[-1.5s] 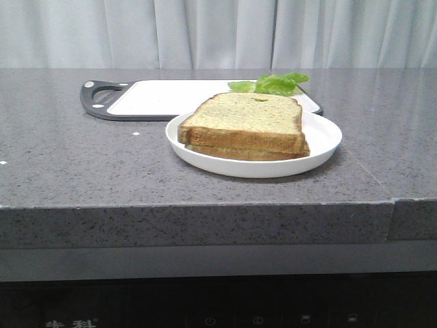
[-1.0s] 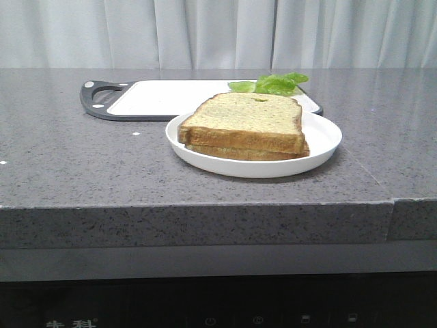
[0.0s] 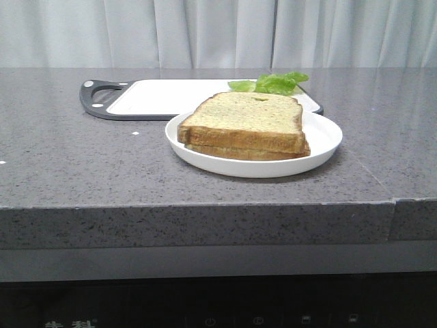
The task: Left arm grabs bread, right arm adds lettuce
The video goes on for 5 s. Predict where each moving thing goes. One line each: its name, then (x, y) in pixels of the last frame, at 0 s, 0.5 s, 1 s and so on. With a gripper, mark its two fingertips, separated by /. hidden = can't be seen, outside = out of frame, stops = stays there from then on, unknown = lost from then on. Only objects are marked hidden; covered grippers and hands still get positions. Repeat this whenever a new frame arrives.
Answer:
slice of bread: (244, 123) (244, 123) (244, 123) (244, 123) (244, 123) (244, 123) (249, 123) (240, 96) (167, 30) (39, 1) (23, 0)
left gripper: outside outside outside (0, 34)/(61, 28) (143, 73)/(210, 72) (181, 105)/(241, 106) (208, 111)/(228, 109) (214, 64)/(223, 59) outside outside outside

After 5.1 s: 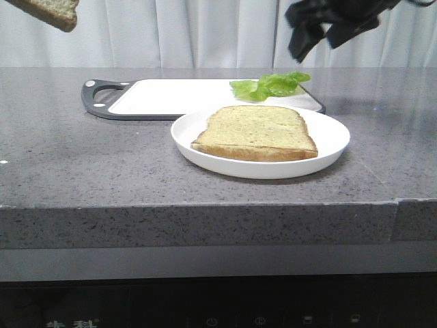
slice of bread: (20, 0) (20, 0) (20, 0) (20, 0) (19, 0) (34, 5) (52, 12) (71, 18) (244, 53) (260, 93) (257, 98)
green lettuce leaf: (269, 86) (274, 67) (278, 49) (269, 64) (252, 103) (249, 113) (251, 113) (253, 114) (253, 115) (253, 118) (253, 119)
left gripper: outside outside outside outside outside outside outside outside (207, 16)/(222, 8) (210, 70)/(230, 56) (177, 44)/(198, 31)
right gripper: (296, 60)/(333, 46) (294, 48)/(318, 42) (292, 36)/(304, 38) (282, 54)/(290, 59) (267, 91)/(276, 99) outside outside outside outside outside outside

